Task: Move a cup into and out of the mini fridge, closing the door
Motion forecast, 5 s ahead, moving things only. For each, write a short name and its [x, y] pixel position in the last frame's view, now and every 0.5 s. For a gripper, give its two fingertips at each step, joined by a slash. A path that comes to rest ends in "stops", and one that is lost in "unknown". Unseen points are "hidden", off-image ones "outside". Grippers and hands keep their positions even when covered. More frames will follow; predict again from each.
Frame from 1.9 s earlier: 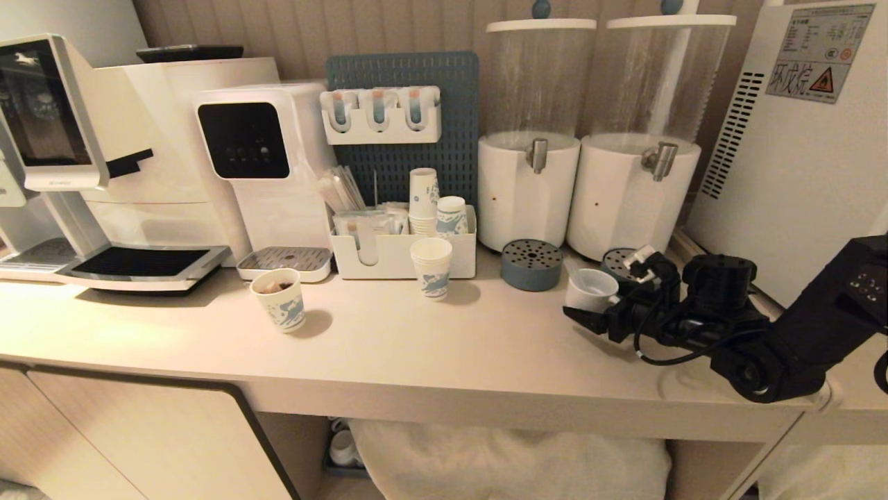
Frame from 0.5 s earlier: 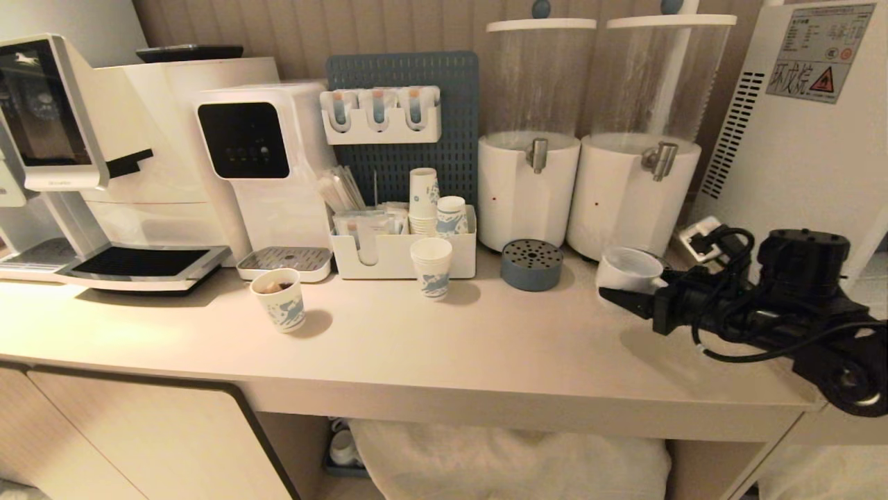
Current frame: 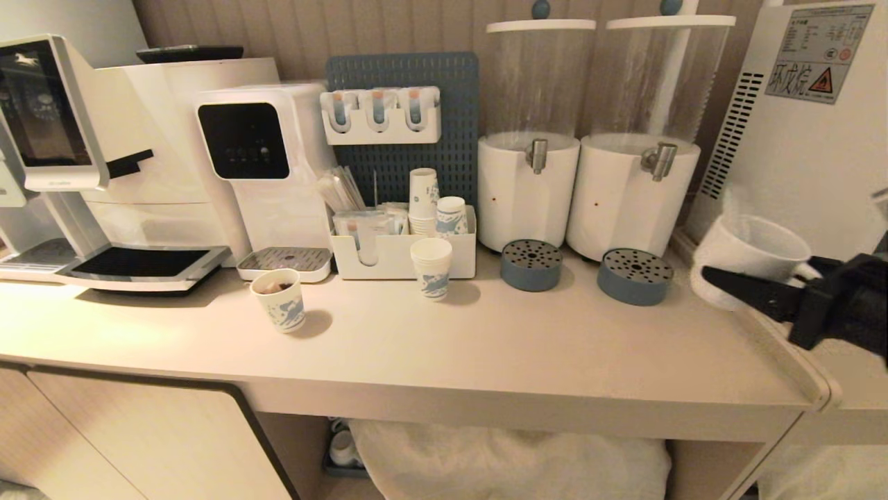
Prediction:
robot's right gripper: [706, 281]/[749, 263] outside outside outside outside outside outside stops

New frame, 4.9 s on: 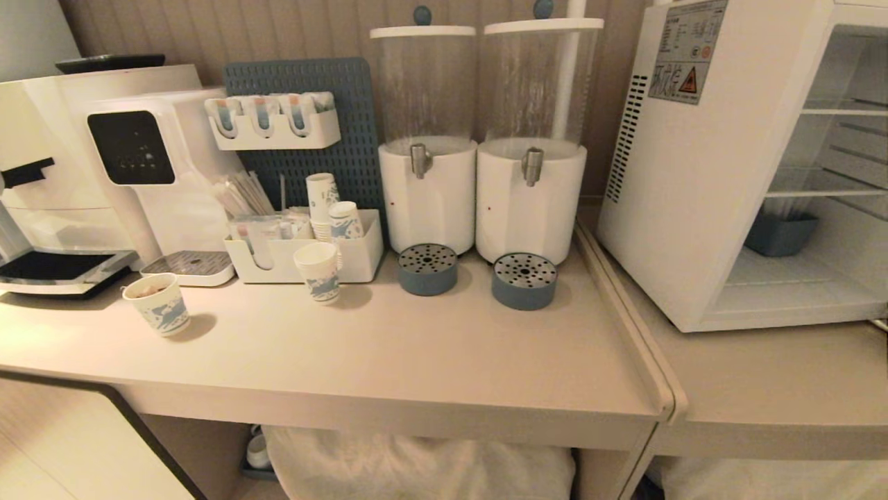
white mug: hidden hidden hidden hidden hidden [880, 247] [855, 249] [819, 251] [783, 253] [766, 255] [749, 257]
robot's right gripper: outside outside outside outside outside outside [821, 249]/[885, 269] [790, 264]/[848, 274] [750, 261]/[795, 261] [742, 266]/[783, 265] [722, 269]/[759, 267]

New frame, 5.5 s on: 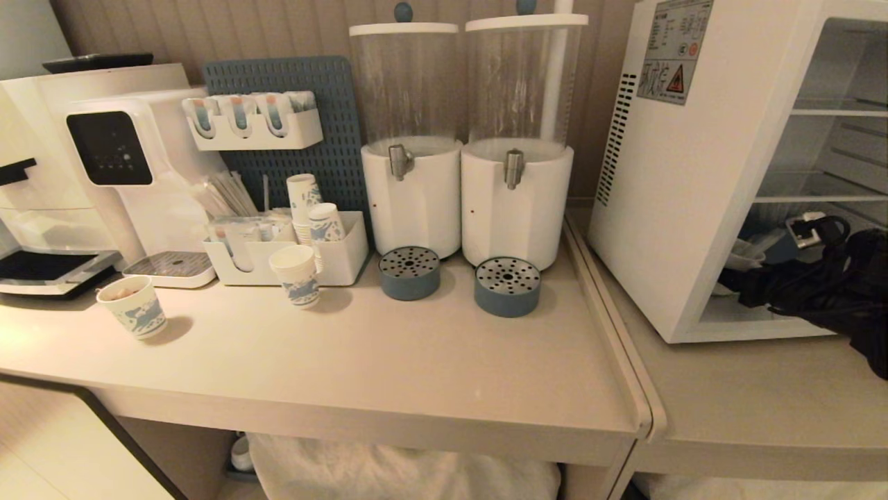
white mug: [734, 258] hidden hidden hidden hidden hidden hidden [717, 247] stops
robot's right gripper: [699, 272]/[733, 269] [682, 274]/[715, 270] [675, 284]/[708, 277] [678, 282]/[713, 275] [677, 286]/[712, 279] [672, 291]/[713, 284] [676, 291]/[719, 284] [694, 298]/[741, 291] [726, 298]/[761, 292] [770, 299]/[771, 299] [819, 321]/[820, 321]

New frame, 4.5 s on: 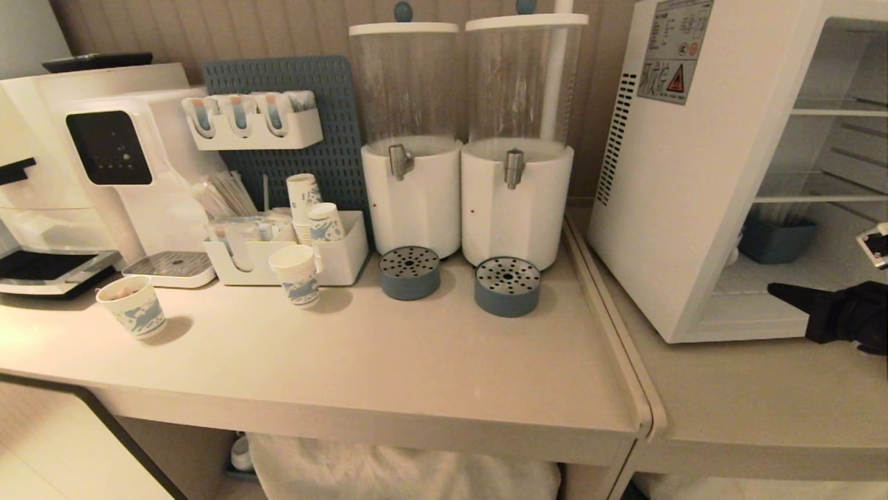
white mug: [717, 247] [717, 247] [717, 247] [717, 247] [717, 247] [717, 247] [717, 247] [717, 247] [717, 245] [688, 227] [655, 209]
robot's right gripper: [768, 298]/[769, 298] [814, 318]/[816, 318] [864, 349]/[865, 348] [872, 378]/[873, 377] outside outside outside stops

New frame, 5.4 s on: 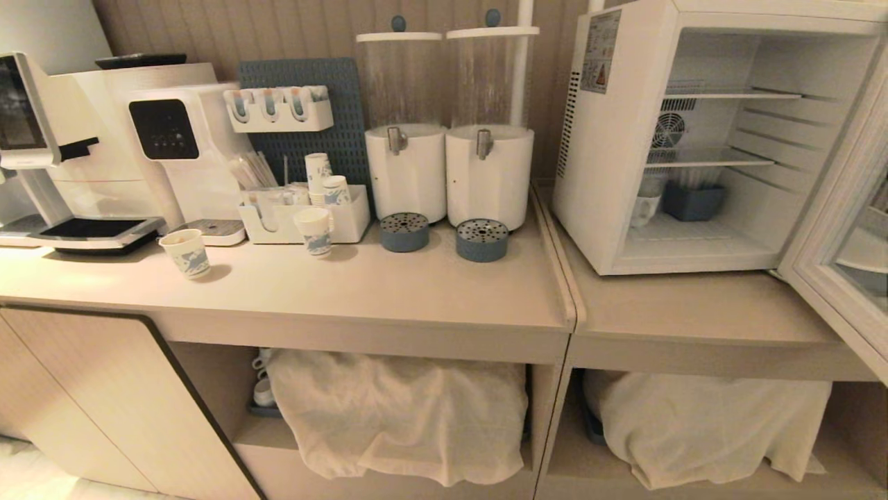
white mug: [642, 207] [594, 207] [549, 208] [509, 210] [490, 210] stops
mini fridge glass door: [846, 233] [826, 227] [800, 226] [771, 231] [753, 235] [753, 235] [753, 234] [752, 233] [719, 225] [683, 216] [647, 204]
robot's right gripper: outside outside outside outside outside outside outside [869, 252]/[870, 253] [770, 282]/[770, 282] [710, 294]/[711, 294] [647, 262]/[648, 262]

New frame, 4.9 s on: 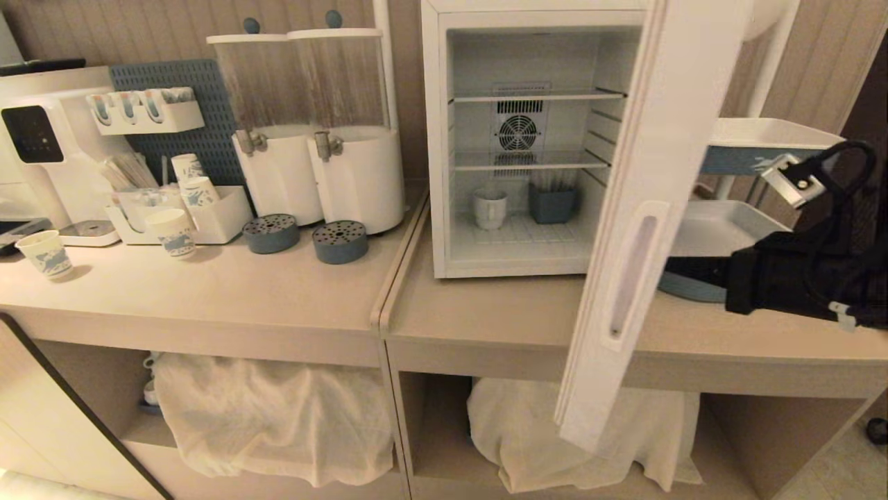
mini fridge glass door: [652, 208] [610, 178] [569, 148] stops
robot's right gripper: [656, 273]/[657, 273] [595, 217]/[597, 217] [566, 218]/[567, 218] [567, 227]/[568, 227] [630, 213]/[632, 213] outside outside outside outside stops

